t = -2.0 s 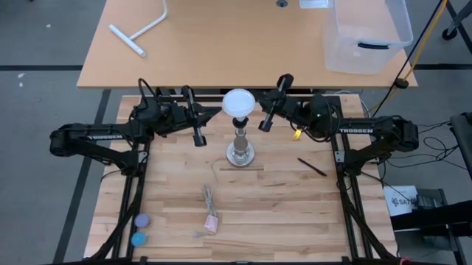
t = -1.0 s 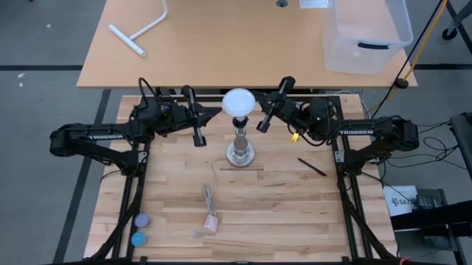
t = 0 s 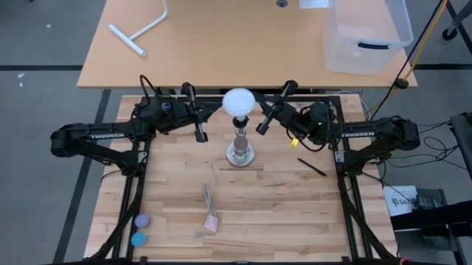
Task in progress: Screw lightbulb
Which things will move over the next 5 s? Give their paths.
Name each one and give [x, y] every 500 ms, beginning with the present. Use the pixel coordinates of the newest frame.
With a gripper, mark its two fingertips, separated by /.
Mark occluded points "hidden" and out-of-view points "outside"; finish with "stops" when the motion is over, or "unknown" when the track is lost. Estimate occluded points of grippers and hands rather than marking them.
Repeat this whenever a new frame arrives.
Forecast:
robot's right gripper: [251, 93]/[251, 93] [252, 96]/[252, 96] [250, 101]/[250, 101] [251, 103]/[251, 103] [255, 99]/[255, 99] [259, 93]/[259, 93] [256, 97]/[256, 97] [255, 103]/[255, 103] [251, 111]/[251, 111] [253, 109]/[253, 109] [259, 95]/[259, 95]

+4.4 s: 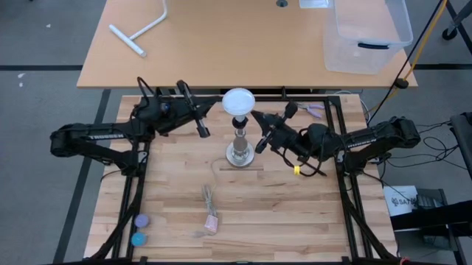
robot's left gripper: [220, 98]/[220, 98] [217, 104]/[217, 104] [222, 109]/[222, 109] [222, 103]/[222, 103] [223, 97]/[223, 97] [216, 88]/[216, 88] [220, 104]/[220, 104] [223, 105]/[223, 105] [222, 98]/[222, 98] [219, 89]/[219, 89] [222, 108]/[222, 108]
robot's right gripper: [252, 111]/[252, 111] [259, 96]/[259, 96] [255, 96]/[255, 96] [254, 101]/[254, 101] [250, 109]/[250, 109] [250, 111]/[250, 111] [258, 91]/[258, 91] [255, 96]/[255, 96] [253, 107]/[253, 107] [251, 115]/[251, 115] [256, 97]/[256, 97]

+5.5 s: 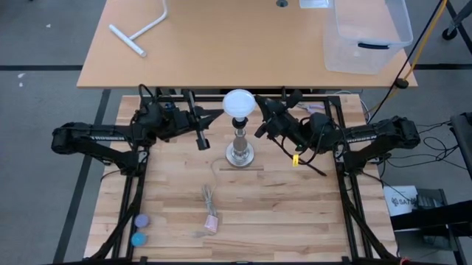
robot's left gripper: [224, 111]/[224, 111] [222, 102]/[222, 102] [220, 93]/[220, 93] [221, 106]/[221, 106] [224, 115]/[224, 115] [223, 99]/[223, 99] [220, 89]/[220, 89] [222, 107]/[222, 107] [224, 112]/[224, 112] [222, 100]/[222, 100] [219, 92]/[219, 92]
robot's right gripper: [255, 96]/[255, 96] [254, 103]/[254, 103] [249, 116]/[249, 116] [255, 97]/[255, 97] [254, 94]/[254, 94] [253, 104]/[253, 104] [248, 118]/[248, 118] [255, 96]/[255, 96] [253, 96]/[253, 96] [251, 107]/[251, 107] [248, 118]/[248, 118]

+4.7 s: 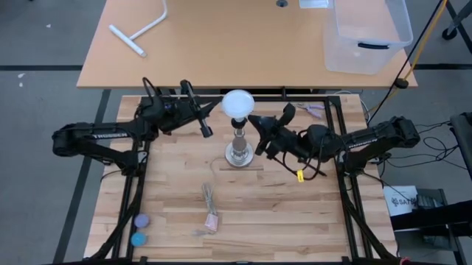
robot's left gripper: [222, 99]/[222, 99] [217, 98]/[217, 98] [223, 115]/[223, 115] [222, 101]/[222, 101] [221, 87]/[221, 87] [224, 106]/[224, 106] [225, 110]/[225, 110] [224, 100]/[224, 100] [216, 88]/[216, 88] [220, 109]/[220, 109] [223, 99]/[223, 99]
robot's right gripper: [249, 116]/[249, 116] [251, 108]/[251, 108] [255, 95]/[255, 95] [254, 102]/[254, 102] [248, 118]/[248, 118] [257, 95]/[257, 95] [254, 97]/[254, 97] [250, 111]/[250, 111] [251, 111]/[251, 111] [254, 97]/[254, 97] [252, 106]/[252, 106]

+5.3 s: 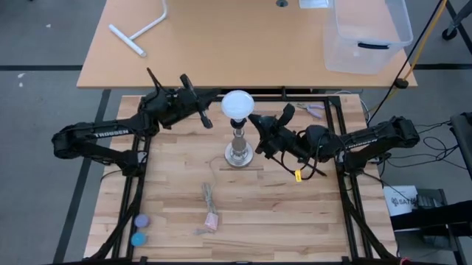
bundled power cord with pink tag: [209, 208] [209, 208] [209, 204] [209, 199] [209, 197] stops
robot's left gripper: [221, 90]/[221, 90] [219, 105]/[219, 105] [224, 107]/[224, 107] [222, 96]/[222, 96] [217, 95]/[217, 95] [221, 107]/[221, 107] [221, 99]/[221, 99] [213, 92]/[213, 92] [217, 104]/[217, 104] [220, 96]/[220, 96] [209, 86]/[209, 86]
robot's right gripper: [249, 114]/[249, 114] [256, 96]/[256, 96] [254, 97]/[254, 97] [249, 114]/[249, 114] [249, 109]/[249, 109] [250, 97]/[250, 97] [247, 112]/[247, 112] [249, 105]/[249, 105] [251, 96]/[251, 96] [247, 109]/[247, 109] [247, 108]/[247, 108]

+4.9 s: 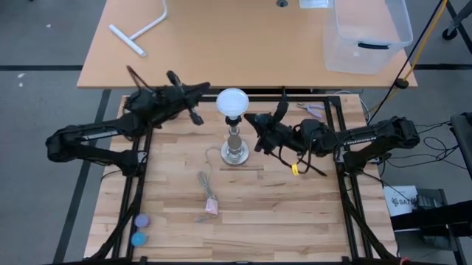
white lightbulb: [232, 103] [232, 103] [232, 103] [232, 101] [232, 102] [232, 102] [231, 98] [230, 95] [229, 93] [229, 92] [227, 90]
silver lamp base: [235, 144] [235, 144] [235, 144] [234, 143] [234, 142] [234, 142] [233, 139] [232, 136] stops
bundled power cord with pink tag: [208, 194] [208, 194] [208, 194] [208, 194] [208, 191] [208, 189] [206, 179] [205, 169] [204, 167] [204, 167] [204, 162]
robot's left gripper: [212, 85]/[212, 85] [214, 104]/[214, 104] [216, 114]/[216, 114] [216, 102]/[216, 102] [214, 88]/[214, 88] [216, 105]/[216, 105] [218, 110]/[218, 110] [215, 92]/[215, 92] [207, 87]/[207, 87] [215, 100]/[215, 100] [212, 89]/[212, 89]
robot's right gripper: [245, 114]/[245, 114] [251, 94]/[251, 94] [249, 98]/[249, 98] [248, 104]/[248, 104] [243, 121]/[243, 121] [251, 94]/[251, 94] [248, 95]/[248, 95] [242, 118]/[242, 118] [243, 102]/[243, 102] [246, 85]/[246, 85] [240, 98]/[240, 98]

